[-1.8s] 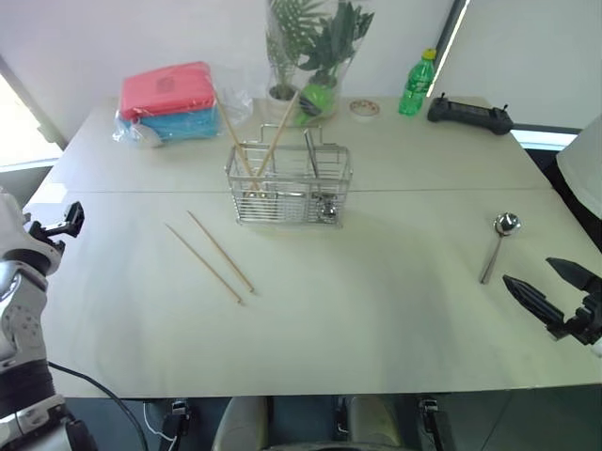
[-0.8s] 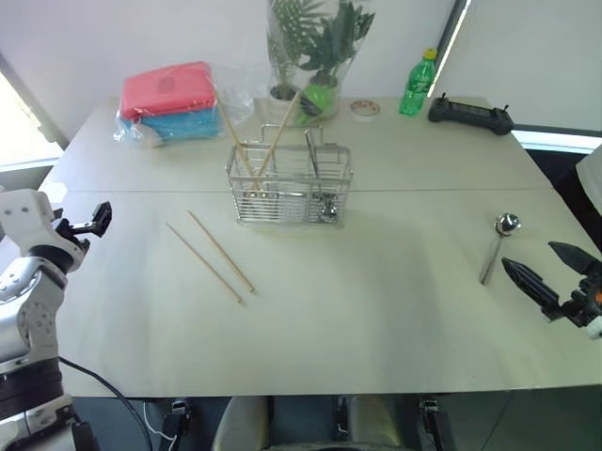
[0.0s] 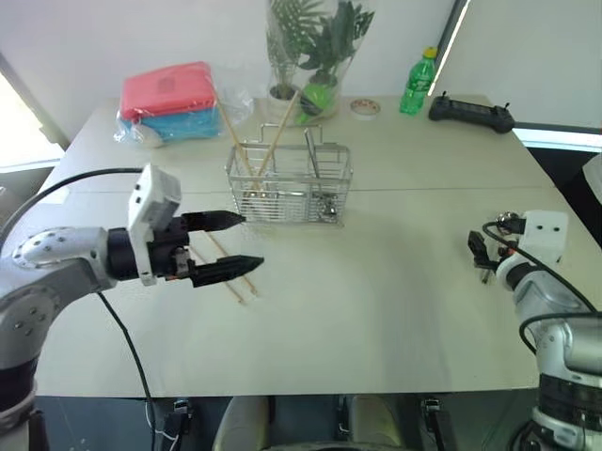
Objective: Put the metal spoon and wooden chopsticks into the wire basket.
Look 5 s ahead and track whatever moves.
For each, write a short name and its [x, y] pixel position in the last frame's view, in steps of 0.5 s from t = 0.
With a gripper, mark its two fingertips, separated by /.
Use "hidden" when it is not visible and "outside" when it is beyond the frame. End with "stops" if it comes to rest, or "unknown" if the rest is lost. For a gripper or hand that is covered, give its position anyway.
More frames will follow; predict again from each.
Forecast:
metal spoon: [499, 241] [489, 233] [483, 230] [447, 54] [357, 51] [293, 74] [316, 157] [318, 169] [319, 169] [324, 169] [328, 168]
wooden chopstick: [205, 264] [194, 268] [194, 268] [191, 269] [191, 269] [191, 269] [191, 269] [191, 269] [192, 268] [196, 265] [200, 263]
wooden chopstick: [222, 252] [211, 256] [211, 256] [208, 256] [208, 256] [208, 256] [208, 256] [208, 256] [209, 256] [213, 253] [217, 251]
wooden chopstick: [276, 141] [261, 141] [261, 141] [256, 142] [255, 142] [254, 143] [252, 154] [250, 172] [251, 172] [258, 170] [264, 169]
left gripper: [246, 219]/[264, 259] [276, 225]/[283, 273] [279, 211]/[291, 258] [262, 179]/[281, 218] [252, 167]/[275, 204] [243, 156]/[270, 192] [239, 149]/[268, 185] [233, 141]/[261, 174] [188, 147]/[219, 168] [127, 189]/[168, 195] [124, 222]/[167, 223]
right gripper: [471, 234]/[510, 228] [476, 237]/[504, 235] [481, 237]/[488, 236] [441, 89]/[449, 87] [355, 85]/[363, 83] [284, 83]/[302, 80] [286, 88]/[331, 80] [344, 93]/[388, 73] [401, 174]/[429, 129] [374, 279]/[386, 222] [359, 272]/[373, 217]

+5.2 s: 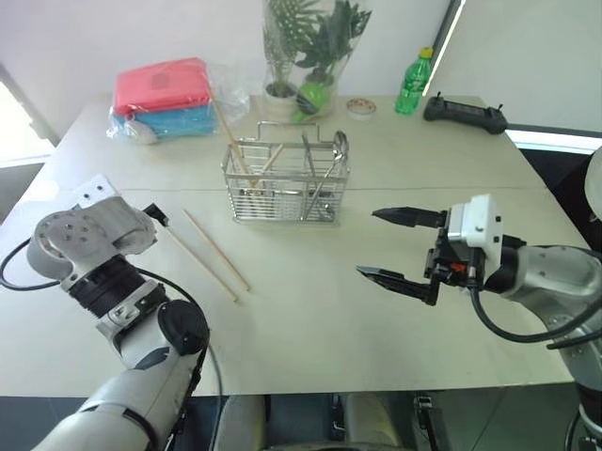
wooden chopstick: [200, 263] [203, 261] [206, 261] [197, 266] [177, 197] [132, 64] [238, 61] [249, 80] [260, 103] [271, 125] [280, 138]
left gripper: [127, 225]/[167, 225] [149, 228]/[182, 225] [162, 224]/[173, 224] [165, 226]/[169, 227] [137, 162]/[142, 163] outside outside [242, 0]/[249, 0] [171, 19]/[198, 20] [101, 38]/[146, 39] [103, 155]/[148, 155]
right gripper: [356, 268]/[372, 213] [351, 261]/[373, 210] [355, 250]/[382, 200] [358, 246]/[387, 196] [363, 249]/[388, 201] [365, 246]/[391, 201] [373, 238]/[403, 195] [378, 236]/[411, 195] [374, 252]/[403, 210] [370, 268]/[395, 224] [364, 276]/[386, 231]

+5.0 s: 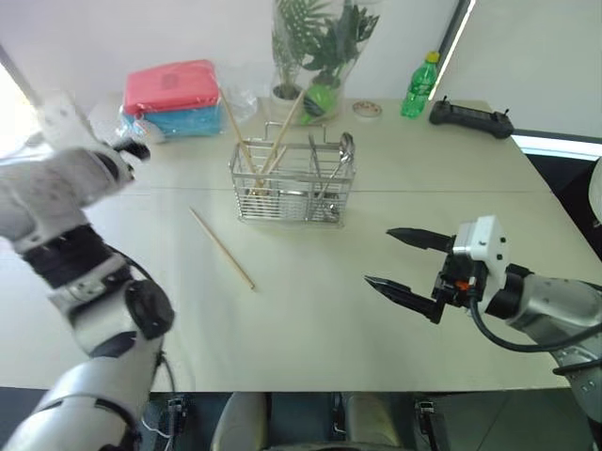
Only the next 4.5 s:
wooden chopstick: [223, 249] [221, 249] [221, 249] [218, 251] [172, 155] [198, 46] [240, 61] [251, 95] [265, 173] [261, 173]
left gripper: [103, 155]/[148, 155] [161, 204]/[198, 200] [180, 214]/[208, 208] [187, 219]/[193, 219] [136, 108]/[142, 110] outside outside [235, 3]/[251, 7] [245, 49]/[282, 72] [211, 177]/[215, 225]
right gripper: [364, 276]/[386, 231] [352, 266]/[376, 222] [356, 259]/[383, 219] [360, 254]/[389, 215] [360, 256]/[388, 217] [361, 254]/[388, 215] [362, 252]/[391, 215] [364, 254]/[395, 217] [386, 242]/[419, 205] [426, 229]/[457, 190]

